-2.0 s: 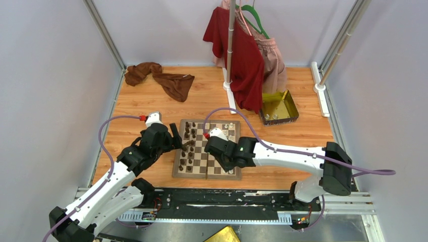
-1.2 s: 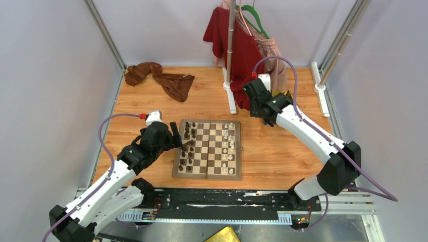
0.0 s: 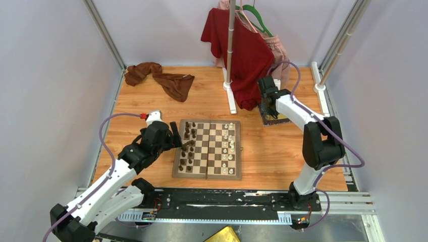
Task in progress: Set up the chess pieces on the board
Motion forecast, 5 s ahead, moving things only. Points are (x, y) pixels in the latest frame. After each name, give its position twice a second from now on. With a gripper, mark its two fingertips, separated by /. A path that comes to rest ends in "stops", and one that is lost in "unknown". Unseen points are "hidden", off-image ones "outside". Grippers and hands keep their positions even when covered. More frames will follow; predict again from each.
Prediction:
robot's right gripper: (267, 114)/(272, 114) (267, 115)/(272, 116) (267, 117)/(271, 117) (268, 115)/(269, 115) (270, 113)/(271, 113) (269, 107)/(269, 107) (246, 119)/(247, 119) (239, 126)/(240, 126) (235, 129)/(236, 129) (234, 131)/(235, 131) (232, 130)/(232, 130)

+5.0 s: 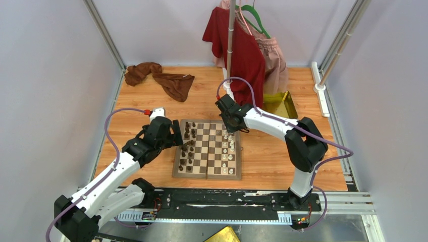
robot's right gripper: (232, 130)/(232, 130) (231, 131)/(232, 130) (229, 132)/(232, 131) (228, 127)/(233, 125) (247, 112)/(253, 111) (271, 113)/(278, 113) (274, 116)/(281, 117) (273, 115)/(279, 116) (275, 116)/(275, 116) (276, 111)/(276, 111) (268, 107)/(268, 107)

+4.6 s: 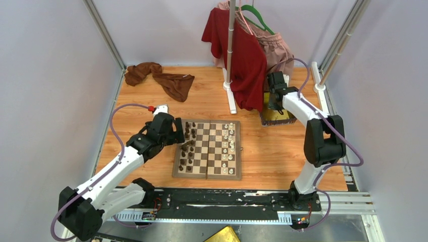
robot's right gripper: (276, 108)/(276, 108) (262, 113)/(262, 113) (244, 142)/(244, 142) (237, 154)/(237, 154) (233, 159)/(233, 159) (232, 162)/(232, 162) (232, 163)/(232, 163) (230, 163)/(230, 163) (231, 165)/(233, 163) (231, 165)/(233, 163) (229, 162)/(232, 159)

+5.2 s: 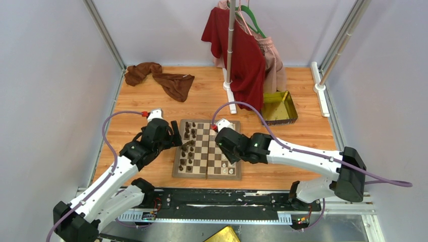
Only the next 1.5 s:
robot's left gripper: (161, 140)/(180, 136) (164, 132)/(184, 129) (160, 127)/(180, 123) (149, 114)/(169, 108)
robot's right gripper: (229, 155)/(235, 150) (250, 125)/(259, 122) (261, 117)/(269, 116) (262, 117)/(272, 116)

